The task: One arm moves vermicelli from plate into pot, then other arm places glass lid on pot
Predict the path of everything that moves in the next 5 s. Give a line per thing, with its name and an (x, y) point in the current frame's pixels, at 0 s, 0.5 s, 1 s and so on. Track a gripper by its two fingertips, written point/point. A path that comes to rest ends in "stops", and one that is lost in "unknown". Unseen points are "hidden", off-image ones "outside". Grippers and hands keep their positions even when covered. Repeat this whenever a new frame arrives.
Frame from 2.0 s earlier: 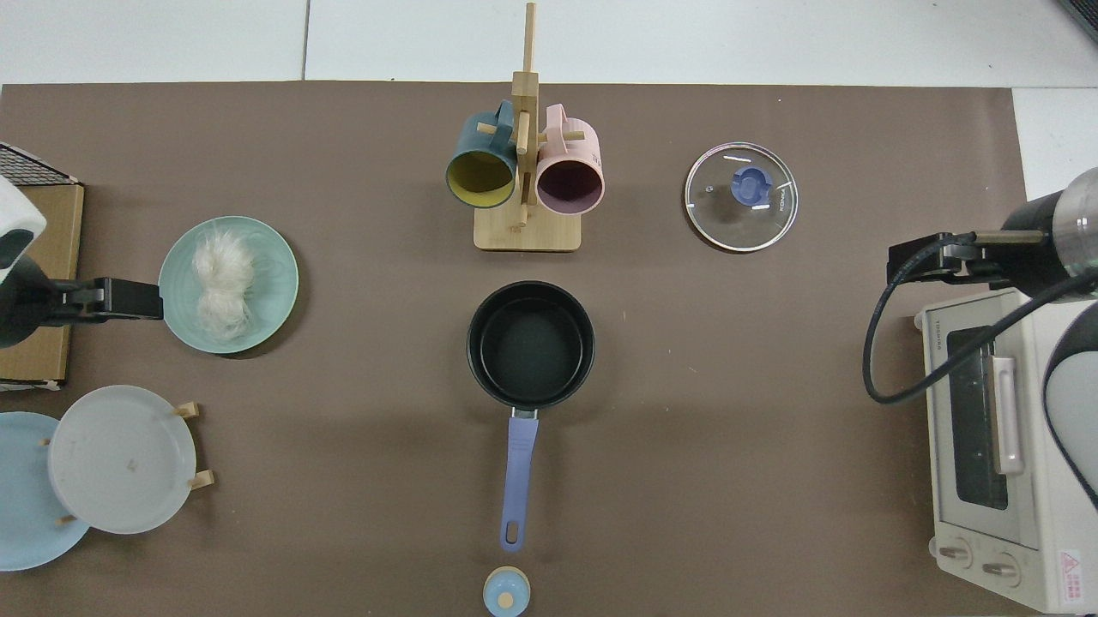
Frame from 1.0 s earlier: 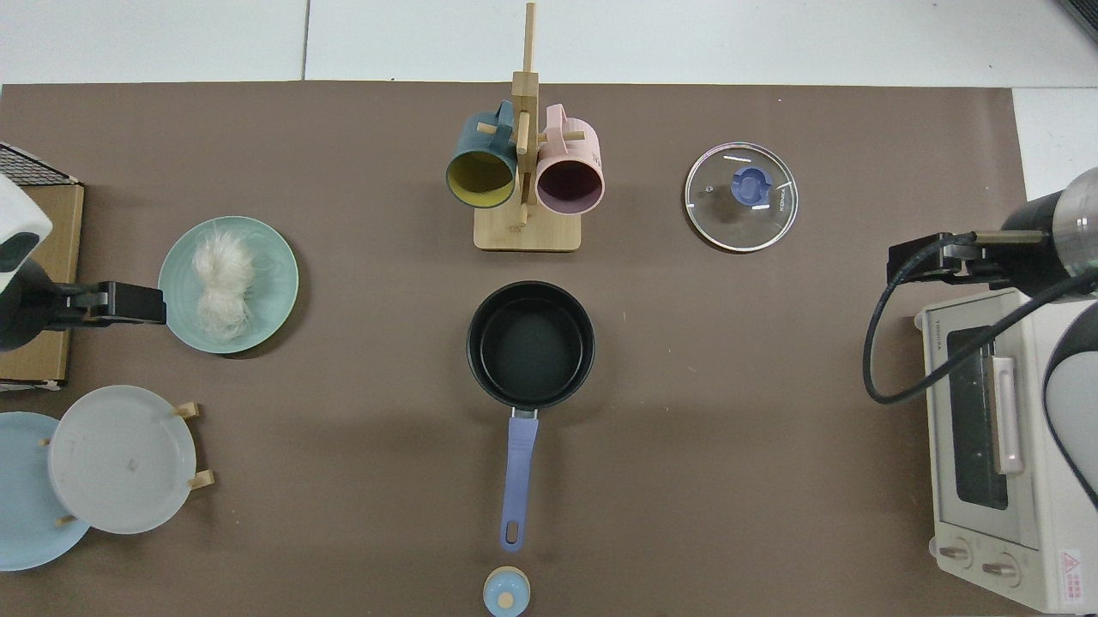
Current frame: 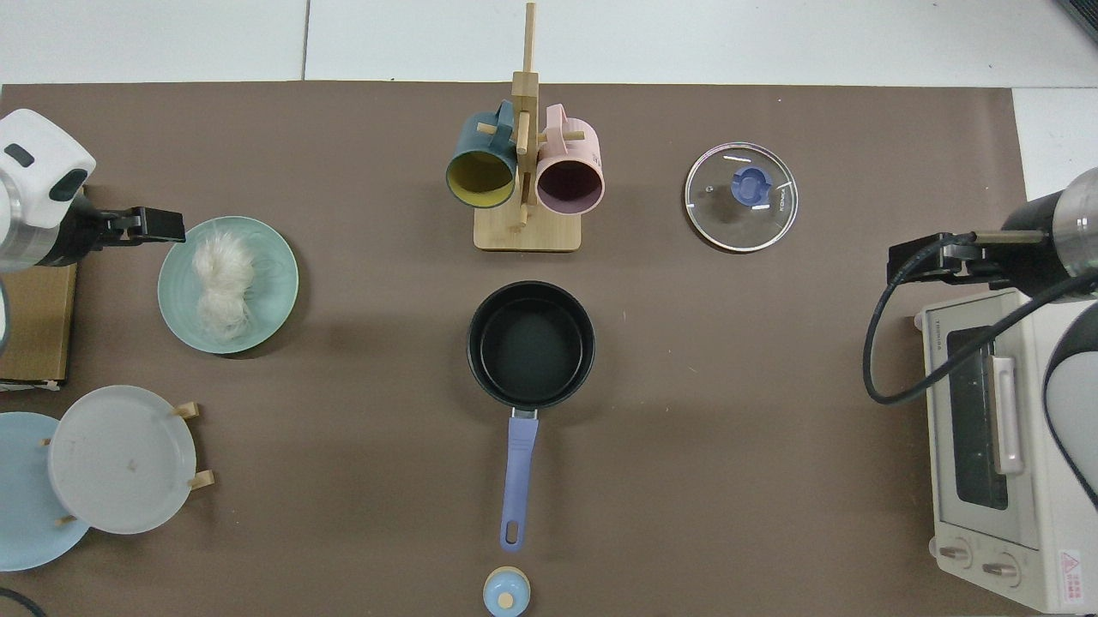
white vermicelli bundle: (223, 283) (223, 283) (223, 283) (224, 283) (230, 282) (256, 278) (336, 301) (470, 341) (532, 354) stops
robot's left gripper: (167, 240)/(92, 246) (224, 245)/(158, 253) (249, 269)/(188, 276) (247, 270)/(204, 276) (252, 260)/(227, 263) (262, 257)/(232, 260) (453, 314)/(423, 319) (531, 335)/(505, 340) (546, 340)/(522, 345) (558, 338)/(515, 348) (491, 291)/(423, 310)
robot's right gripper: (994, 281)/(898, 276) (994, 281)/(898, 276) (994, 281)/(898, 276) (994, 281)/(898, 276) (994, 281)/(898, 276) (994, 281)/(898, 276) (986, 281)/(889, 277) (998, 274)/(900, 270) (922, 197)/(838, 194) (845, 172)/(775, 171) (809, 171)/(746, 173)

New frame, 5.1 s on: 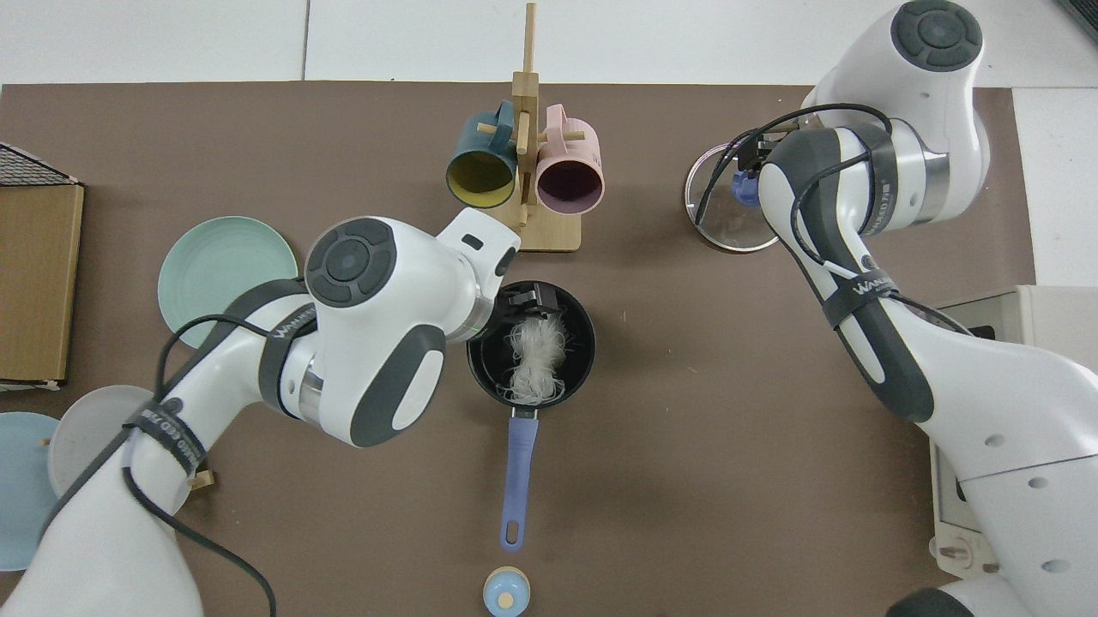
glass lid with blue knob: (741, 197) (741, 197) (742, 198) (743, 201) (741, 220) (626, 305) (583, 318) (528, 340) stops
robot's left gripper: (454, 283)/(383, 304) (227, 292)/(137, 311) (178, 302)/(87, 309) (175, 302)/(84, 310) (169, 304)/(76, 310) (163, 304)/(70, 311) (144, 304)/(52, 314) stops
robot's right gripper: (805, 172)/(742, 174) (777, 179)/(718, 183) (775, 179)/(729, 184) (773, 177)/(735, 182) (783, 193)/(739, 198) (659, 283)/(612, 279) (567, 334)/(524, 328) (557, 334)/(515, 329) (541, 330)/(499, 324) (545, 325)/(503, 319) (548, 325)/(506, 319)

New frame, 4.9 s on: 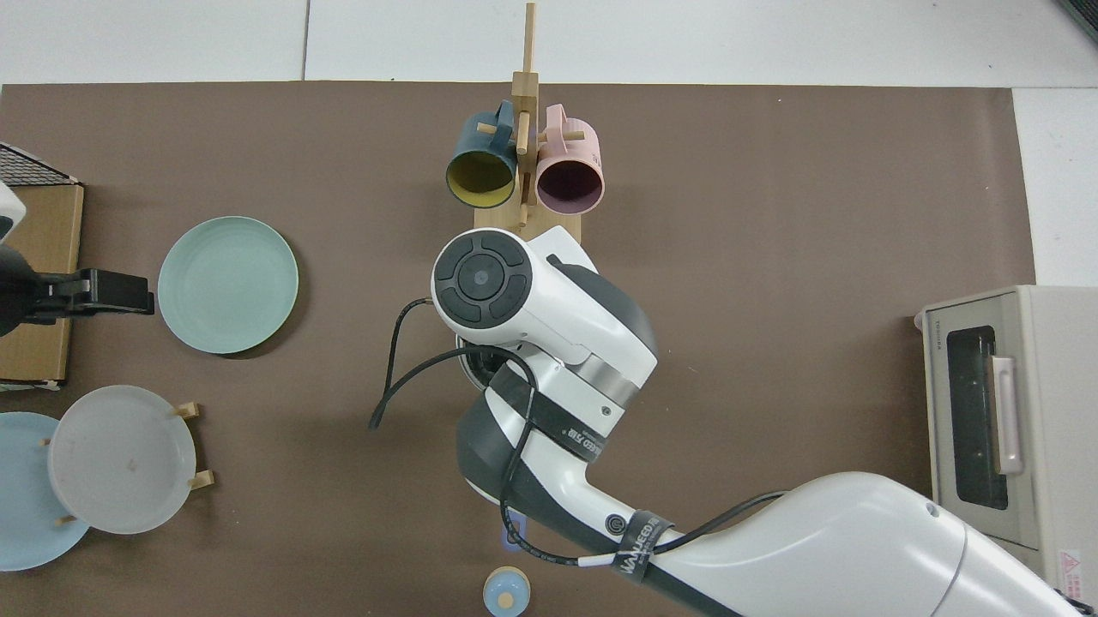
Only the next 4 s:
robot's right gripper: (547, 324)/(505, 319) (550, 329)/(508, 324) (559, 332)/(517, 327) (558, 331)/(516, 327) (574, 316)/(506, 307) (648, 276)/(569, 265) (904, 256)/(802, 252) (976, 285)/(874, 283) (970, 288)/(873, 293)

